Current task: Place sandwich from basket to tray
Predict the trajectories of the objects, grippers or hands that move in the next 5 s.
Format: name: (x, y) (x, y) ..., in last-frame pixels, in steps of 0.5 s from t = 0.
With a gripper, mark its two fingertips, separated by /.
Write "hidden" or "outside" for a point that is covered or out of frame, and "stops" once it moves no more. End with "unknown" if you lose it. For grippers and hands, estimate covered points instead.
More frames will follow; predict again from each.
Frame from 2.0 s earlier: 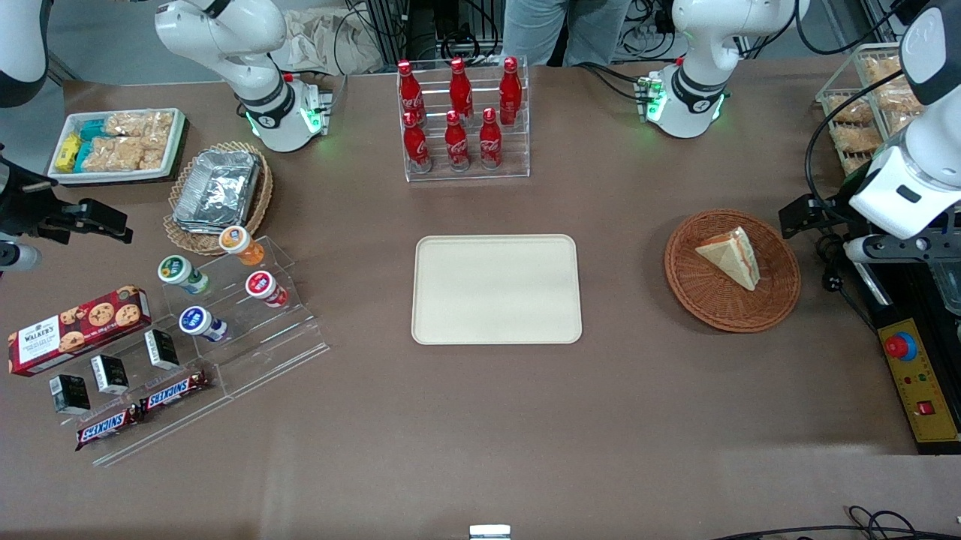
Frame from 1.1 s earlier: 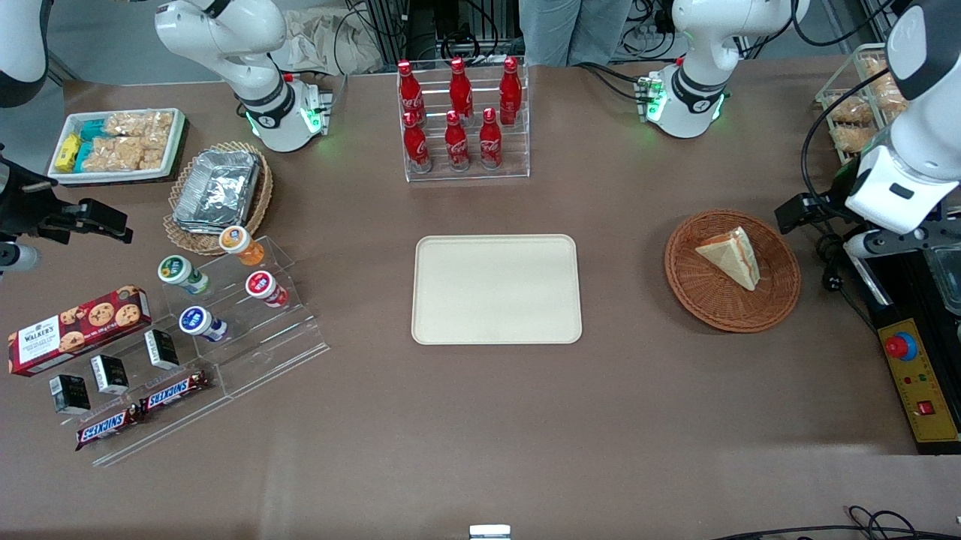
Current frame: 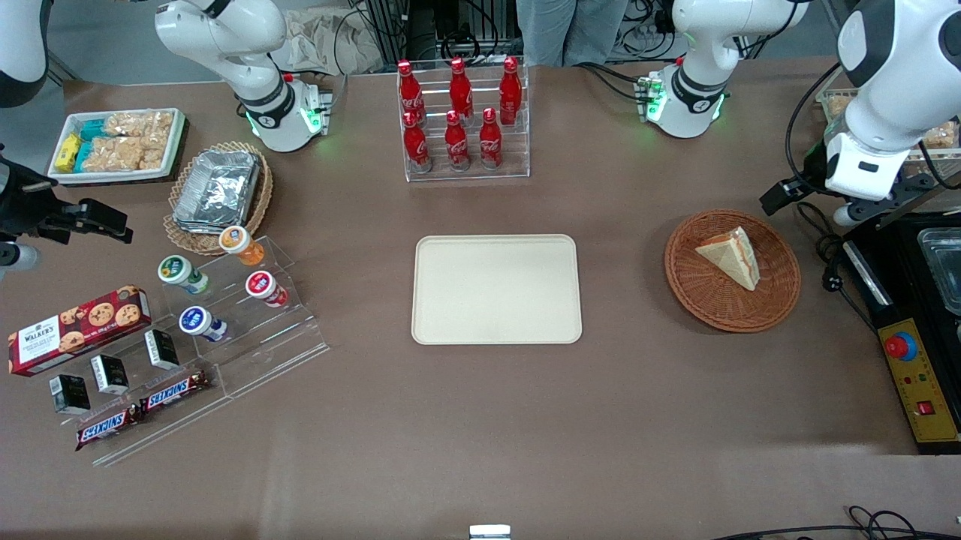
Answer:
triangular sandwich: (731, 256) (731, 256) (731, 256) (731, 256) (731, 256) (731, 256) (731, 256) (731, 256) (731, 258) (745, 254) (761, 250)
gripper: (768, 212)/(812, 191) (761, 213)/(802, 191) (749, 220)/(787, 197) (737, 233)/(770, 210) (727, 248)/(758, 225) (720, 254)/(749, 231) (714, 257)/(742, 235) (711, 260)/(738, 237) (720, 256)/(732, 245) (732, 252)/(739, 246) (749, 244)/(756, 238)

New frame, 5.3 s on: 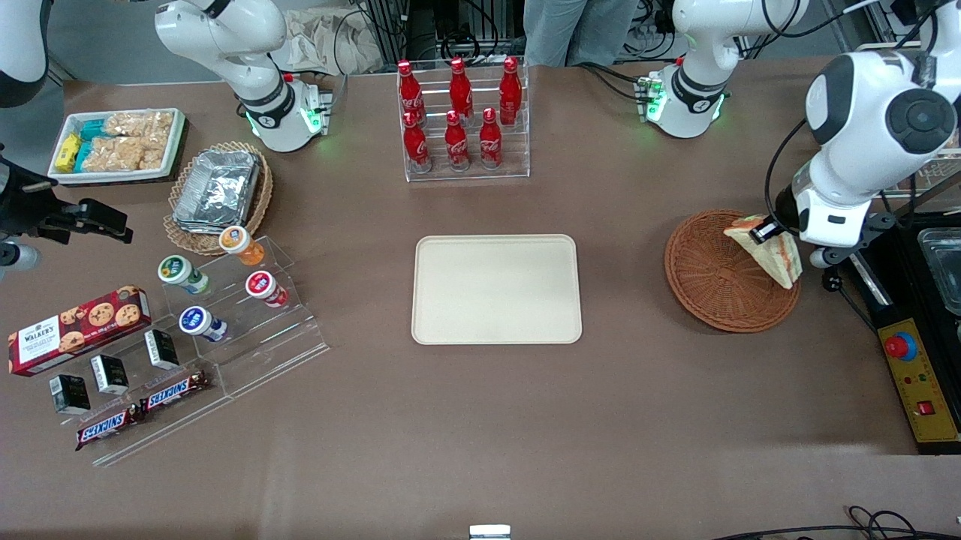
triangular sandwich: (769, 247) (716, 245) (656, 241) (614, 237) (598, 244) (587, 258) (578, 270) (569, 276) (557, 273) stops
gripper: (759, 238)/(767, 232) (712, 235)/(722, 230) (645, 217)/(656, 215) (604, 209)/(615, 209) (588, 215)/(598, 215) (576, 231)/(585, 232) (570, 246)/(580, 246) (564, 254)/(574, 254) (549, 252)/(558, 253) stops

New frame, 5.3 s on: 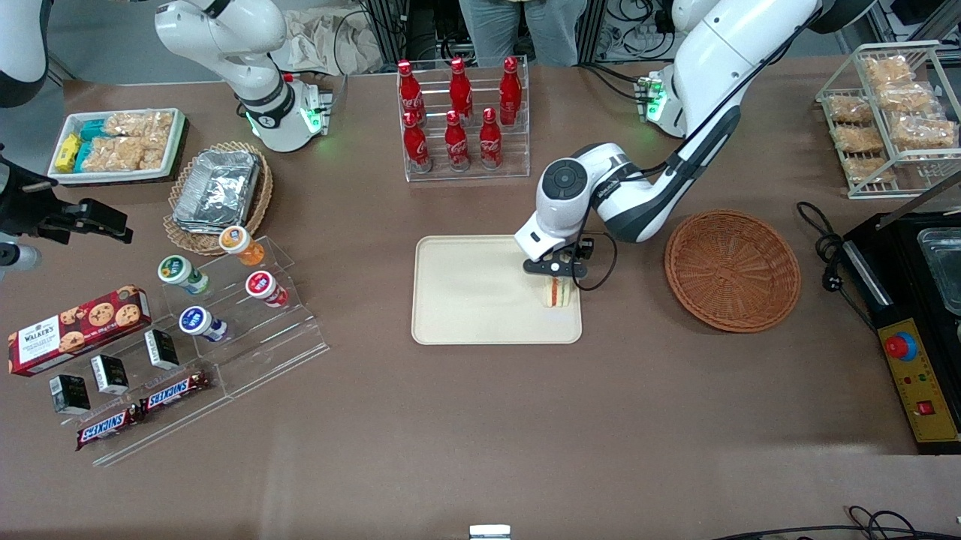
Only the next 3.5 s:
gripper: (542, 256)/(572, 259) (538, 262)/(577, 264) (551, 275)/(593, 273) (558, 273)/(603, 268) (577, 274)/(625, 268) (607, 274)/(657, 265) (687, 275)/(739, 265) (768, 239)/(823, 226)

